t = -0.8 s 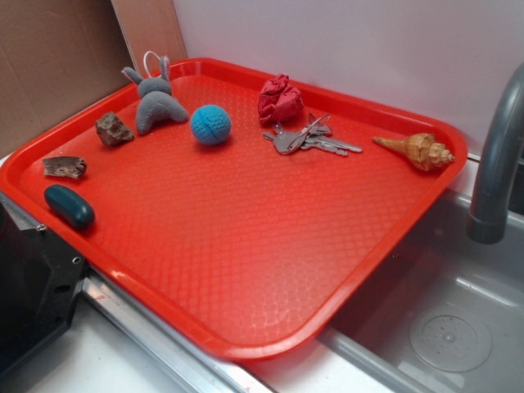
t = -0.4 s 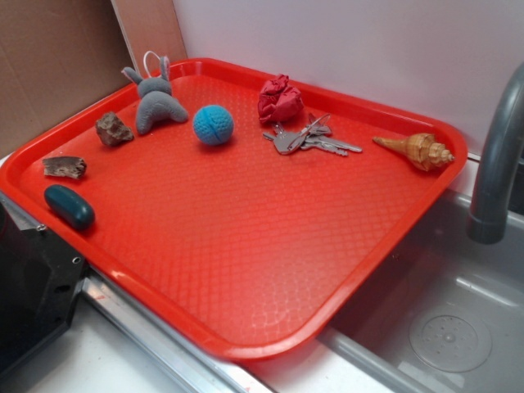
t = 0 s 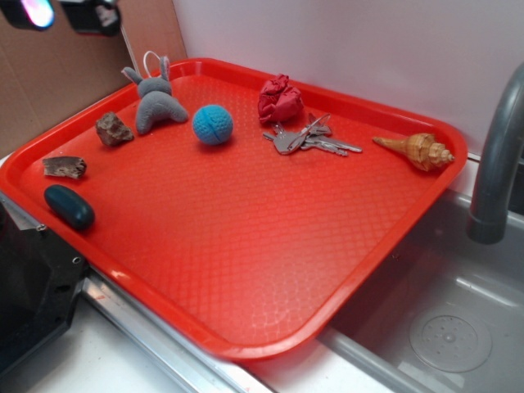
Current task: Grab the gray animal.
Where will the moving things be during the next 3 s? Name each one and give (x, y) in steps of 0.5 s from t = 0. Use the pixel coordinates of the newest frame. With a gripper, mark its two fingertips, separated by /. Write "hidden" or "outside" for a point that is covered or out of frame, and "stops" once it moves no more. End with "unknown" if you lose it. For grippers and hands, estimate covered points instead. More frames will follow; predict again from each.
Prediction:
gray plush bunny: (156, 99) (156, 99) (157, 97) (154, 98) (128, 69) (98, 33) (79, 11)
robot's right gripper: (49, 14)/(105, 17) (102, 51)/(160, 40) (124, 92)/(177, 85) (145, 105)/(186, 101) (105, 55)/(144, 55) outside/(116, 6) outside

